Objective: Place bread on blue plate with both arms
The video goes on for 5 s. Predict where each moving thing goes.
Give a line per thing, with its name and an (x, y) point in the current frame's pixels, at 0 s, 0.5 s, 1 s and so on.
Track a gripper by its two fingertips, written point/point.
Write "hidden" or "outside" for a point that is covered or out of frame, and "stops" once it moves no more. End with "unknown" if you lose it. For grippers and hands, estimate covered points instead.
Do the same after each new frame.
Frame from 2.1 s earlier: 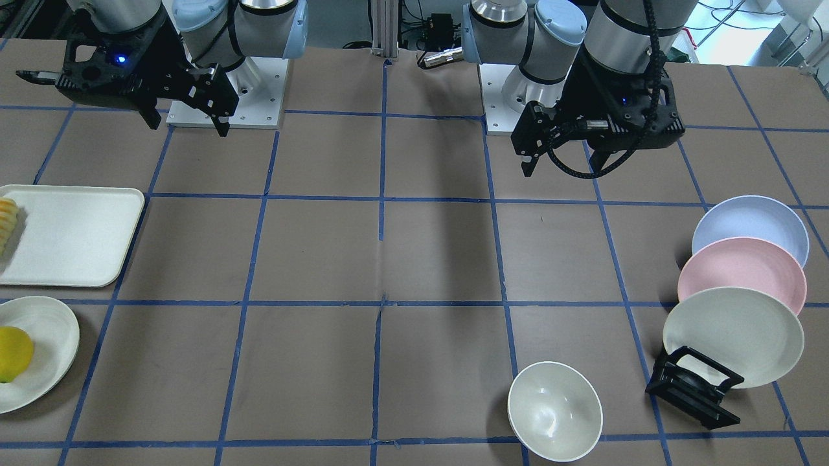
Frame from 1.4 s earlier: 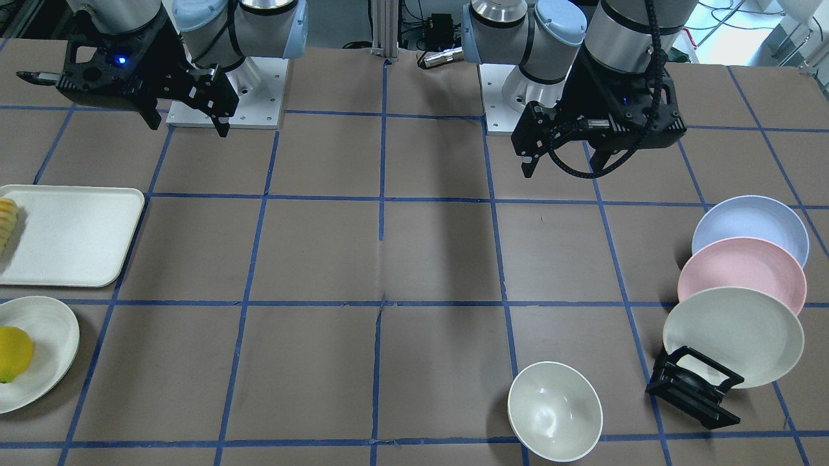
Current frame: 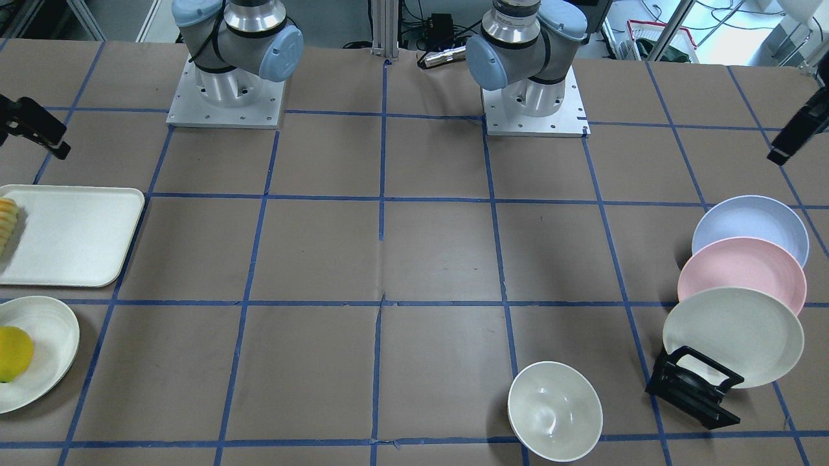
blue plate: (750, 234) (750, 234) (750, 234) (750, 234) (750, 234) (763, 227) (790, 211) (817, 196) (786, 201) (723, 217) (661, 233)
ridged yellow bread: (3, 225) (3, 225) (3, 225) (3, 225) (3, 225) (3, 225) hidden hidden hidden hidden (119, 219)
robot's left gripper: (813, 126)/(773, 162) outside/(811, 187) (813, 175)/(794, 209) (797, 189)/(779, 221) (785, 199)/(773, 220) (783, 210)/(783, 210) (810, 197)/(810, 197) outside outside outside (717, 209)/(717, 209)
robot's right gripper: (67, 153)/(9, 140) (4, 169)/outside outside outside outside (11, 226)/outside (12, 227)/outside outside outside (27, 209)/(20, 209) (116, 204)/(108, 204)

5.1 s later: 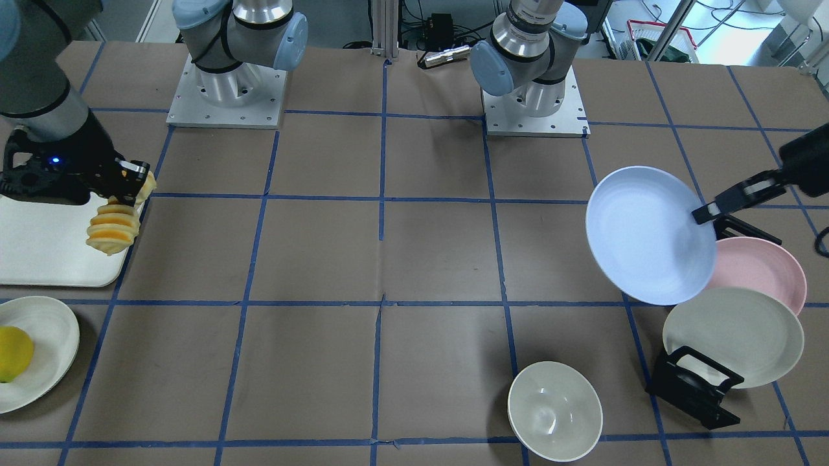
blue plate: (650, 236) (565, 256) (479, 276) (394, 297) (383, 299) stops
ridged yellow bread: (119, 219) (144, 219) (169, 220) (194, 220) (242, 243) (292, 268) (341, 291) (358, 292) (375, 292) stops
robot's left gripper: (692, 220)/(692, 220) (556, 267)/(556, 267) (471, 286)/(471, 286) (436, 297)/(436, 297) (430, 299)/(427, 299) (456, 304)/(427, 302) (552, 282)/(503, 288) (591, 212)/(532, 218) (576, 188)/(514, 190) (585, 187)/(523, 191) (563, 189)/(505, 192)
robot's right gripper: (131, 204)/(123, 203) (170, 202)/(163, 202) (186, 204)/(179, 203) (207, 205)/(200, 204) (242, 222)/(235, 221) (303, 251)/(296, 250) (349, 269)/(343, 268) (375, 277)/(368, 276) (382, 281)/(376, 280) (387, 279)/(380, 277) (398, 286)/(367, 280)

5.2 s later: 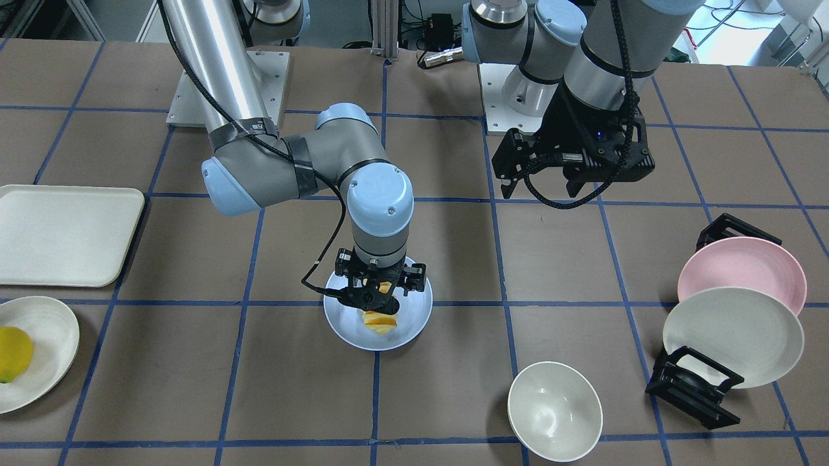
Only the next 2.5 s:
robot's right gripper: (400, 288)/(358, 279) (343, 282)/(291, 270) (252, 213)/(191, 207) (229, 142)/(166, 135) (235, 138)/(173, 132) (235, 139)/(173, 134)

